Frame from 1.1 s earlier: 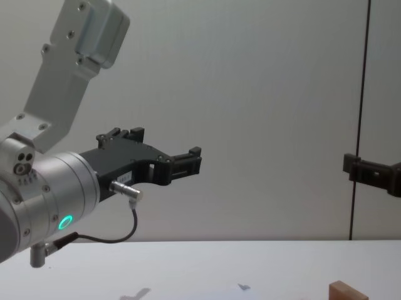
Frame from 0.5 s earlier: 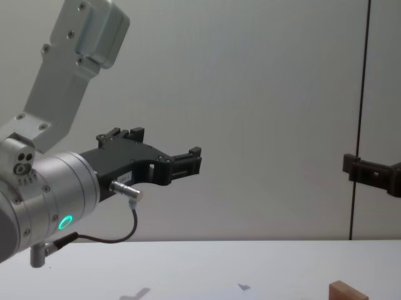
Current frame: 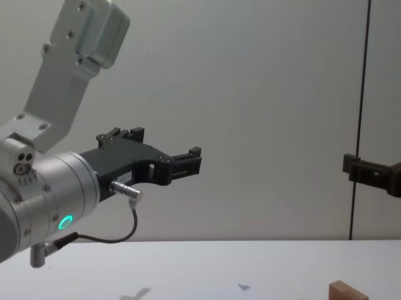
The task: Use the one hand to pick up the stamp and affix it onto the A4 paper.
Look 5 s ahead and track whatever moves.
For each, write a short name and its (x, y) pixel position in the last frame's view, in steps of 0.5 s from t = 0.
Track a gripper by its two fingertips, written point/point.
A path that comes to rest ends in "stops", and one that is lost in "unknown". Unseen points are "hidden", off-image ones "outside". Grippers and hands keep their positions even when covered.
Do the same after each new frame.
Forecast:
wooden block stamp: (348, 298) (348, 298) (348, 298) (348, 298) (348, 298) (348, 298) (343, 286) (337, 271) (331, 256) (280, 229) (243, 288)
right gripper: (348, 162)/(400, 143) (358, 174)/(400, 156) (387, 233)/(400, 213) (378, 271)/(400, 252) (350, 294)/(399, 274) (335, 299)/(379, 281) (330, 285)/(364, 271) (327, 267)/(352, 257) (324, 248)/(339, 242) (274, 222)/(290, 216) (237, 285)/(252, 276)

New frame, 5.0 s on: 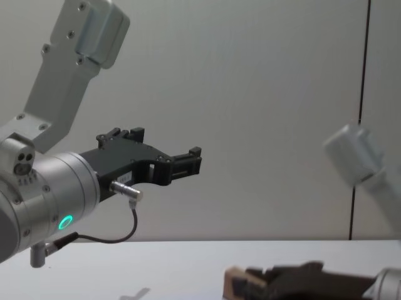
wooden block stamp: (243, 288) hidden hidden hidden (278, 236) (299, 251) (321, 267) (343, 283) (347, 293) (349, 298) (349, 298)
right gripper: (237, 285)/(252, 276) (225, 290)/(239, 284) (212, 296)/(226, 293) (214, 288)/(228, 287) (273, 229)/(288, 224) (294, 245)/(309, 240) (315, 262)/(329, 256) (336, 279)/(350, 272) (335, 288)/(357, 279) (328, 294)/(366, 278) (325, 296)/(371, 277)

